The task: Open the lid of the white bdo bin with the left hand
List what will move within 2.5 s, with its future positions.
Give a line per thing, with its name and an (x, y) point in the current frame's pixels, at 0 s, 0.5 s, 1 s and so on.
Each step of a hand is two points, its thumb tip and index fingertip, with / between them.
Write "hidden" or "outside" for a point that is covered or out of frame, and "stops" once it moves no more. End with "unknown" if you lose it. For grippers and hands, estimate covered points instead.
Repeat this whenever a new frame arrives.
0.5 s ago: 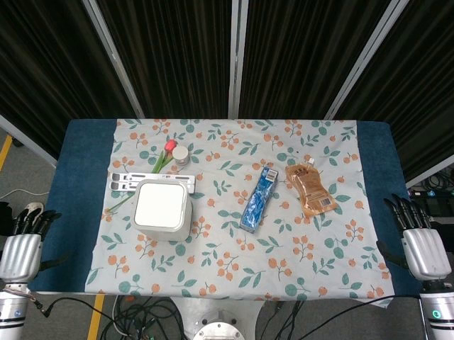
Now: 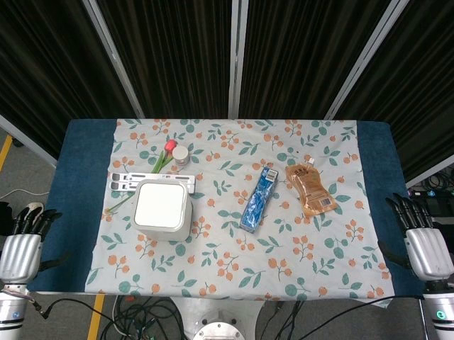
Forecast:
left robot hand: (70, 254)/(62, 213) (118, 238)/(128, 200) (139, 243)/(156, 208) (151, 246)/(172, 212) (130, 231)/(140, 191) (65, 227)/(50, 184)
right robot hand: (379, 241)/(386, 198) (391, 230)/(397, 184) (388, 231)/(393, 185) (386, 232)/(392, 186) (385, 232)/(391, 186) (379, 239)/(382, 195)

